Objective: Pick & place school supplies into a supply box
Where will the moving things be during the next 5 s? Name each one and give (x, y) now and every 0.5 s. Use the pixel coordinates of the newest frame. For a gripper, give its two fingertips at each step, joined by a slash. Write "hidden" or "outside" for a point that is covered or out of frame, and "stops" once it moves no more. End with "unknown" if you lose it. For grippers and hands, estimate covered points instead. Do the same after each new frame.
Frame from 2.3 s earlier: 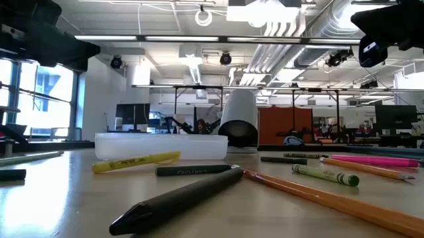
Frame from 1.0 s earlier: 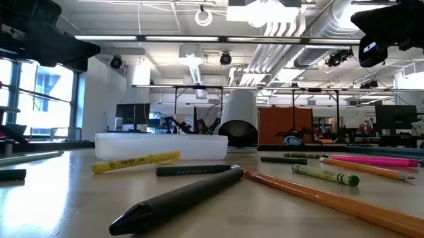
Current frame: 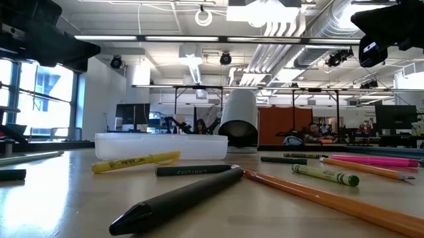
robot's left gripper: (100, 50)/(96, 48) (98, 57)/(94, 53) (98, 58)/(95, 55) (105, 67)/(102, 65) (109, 80)/(104, 78) (109, 81)/(108, 78) (110, 76)/(110, 74) (113, 64)/(114, 61) (112, 69)/(112, 65) stops
robot's right gripper: (355, 15)/(355, 15) (355, 15)/(355, 15) (355, 15)/(355, 15) (355, 15)/(355, 15) (355, 7)/(355, 7) (342, 15)/(342, 15) (322, 34)/(322, 34) (288, 57)/(289, 58) (284, 107)/(287, 107) (292, 150)/(296, 148) (290, 164)/(294, 162)

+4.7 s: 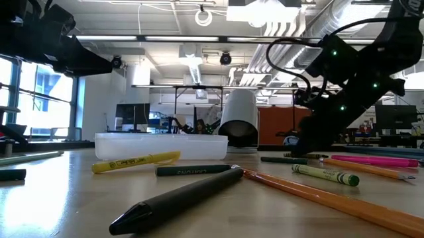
olive-wrapped crayon: (305, 156) (304, 156) (276, 120) (229, 93) hidden hidden hidden hidden hidden hidden hidden
dark green crayon: (284, 161) (284, 161) (284, 161) (284, 161) (284, 161) (284, 161) (284, 161) (284, 161) (284, 161) (272, 149) (258, 135)
robot's left gripper: (112, 70)/(112, 65) (112, 69)/(112, 66) (113, 64)/(113, 61) (113, 64)/(113, 61) (112, 71)/(111, 68) (112, 71)/(111, 68) (112, 71)/(111, 69) (112, 69)/(112, 66) (112, 61)/(115, 58) stops
robot's right gripper: (291, 161)/(296, 157) (289, 163)/(291, 162) (256, 116)/(257, 116) (179, 106)/(179, 106) (156, 141)/(156, 141) (157, 133)/(160, 131) (200, 92)/(203, 93) (284, 142)/(288, 141) (282, 164)/(286, 163) (266, 175)/(267, 175) (240, 145)/(240, 144)

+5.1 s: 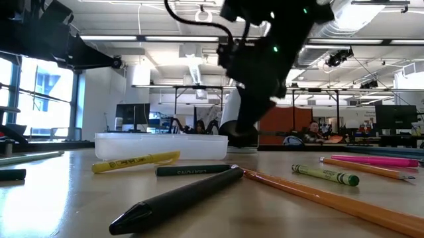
dark green crayon: (255, 132) (215, 110) (195, 127) hidden hidden hidden hidden hidden hidden hidden hidden
robot's left gripper: (112, 63)/(114, 61) (112, 64)/(114, 61) (112, 66)/(113, 64) (112, 66)/(113, 64) (111, 67)/(113, 66) (111, 68)/(113, 65) (111, 68)/(113, 65) (112, 64)/(114, 60) (113, 49)/(116, 45) (114, 43)/(116, 38) (114, 43)/(116, 37)
robot's right gripper: (237, 132)/(237, 132) (179, 89)/(179, 90) (182, 133)/(182, 133) (177, 131)/(178, 131) (194, 108)/(198, 109) (240, 76)/(245, 78) (273, 99)/(283, 104) (270, 95)/(279, 101) (285, 94)/(293, 100) (310, 119)/(319, 120) (312, 152)/(320, 150)

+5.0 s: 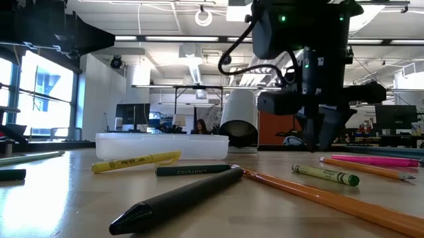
orange pencil: (366, 169) (366, 169) (366, 169) (366, 169) (373, 168) (291, 137) (227, 124) (174, 117) hidden hidden hidden
translucent plastic supply box: (162, 146) (162, 146) (162, 146) (162, 146) (162, 146) (162, 146) (162, 146) (162, 146) (172, 147) stops
robot's right gripper: (312, 152)/(320, 150) (313, 153)/(322, 151) (312, 151)/(320, 149) (317, 168)/(326, 166) (313, 169)/(314, 169) (246, 126)/(246, 126) (153, 69)/(153, 69) (141, 92)/(141, 92) (151, 107)/(152, 107) (150, 103)/(155, 103) (224, 88)/(230, 89)

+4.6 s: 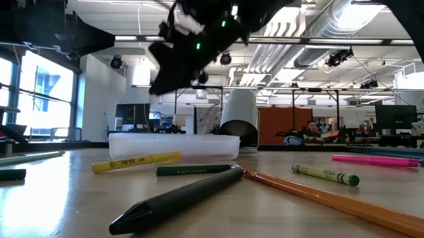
pink highlighter: (375, 161) (375, 161) (375, 161) (375, 161) (337, 143) (242, 100) (195, 116) hidden hidden hidden hidden
robot's right gripper: (151, 90)/(156, 91) (256, 100)/(262, 99) (370, 159)/(377, 153) (386, 160)/(392, 154) (379, 175)/(383, 171) (246, 105)/(247, 106) (194, 116)/(195, 116) (196, 131)/(199, 130) (203, 101)/(208, 101) (330, 116)/(338, 113) (403, 123)/(416, 119)

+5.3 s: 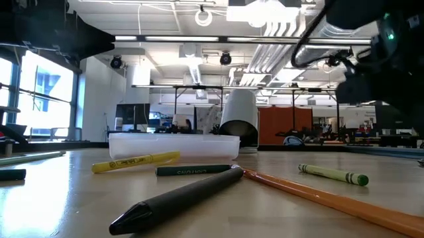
black pen with clip: (422, 163) (418, 162) (411, 163) (333, 130) (231, 84) (187, 113) hidden hidden hidden hidden hidden
robot's left gripper: (115, 46)/(116, 39) (115, 46)/(116, 38) (115, 46)/(116, 38) (115, 43)/(116, 35) (114, 38)/(115, 30) (114, 38)/(115, 31) (115, 48)/(116, 42) (115, 33)/(107, 24) (117, 64)/(98, 59) (125, 99)/(118, 104) (99, 121)/(103, 118)
robot's right gripper: outside outside outside (403, 169)/(406, 169) (234, 95)/(236, 95) (191, 127)/(192, 127) (192, 129)/(196, 130) (181, 95)/(186, 99) (176, 77)/(179, 81) (170, 50)/(173, 54) (166, 49)/(169, 53)

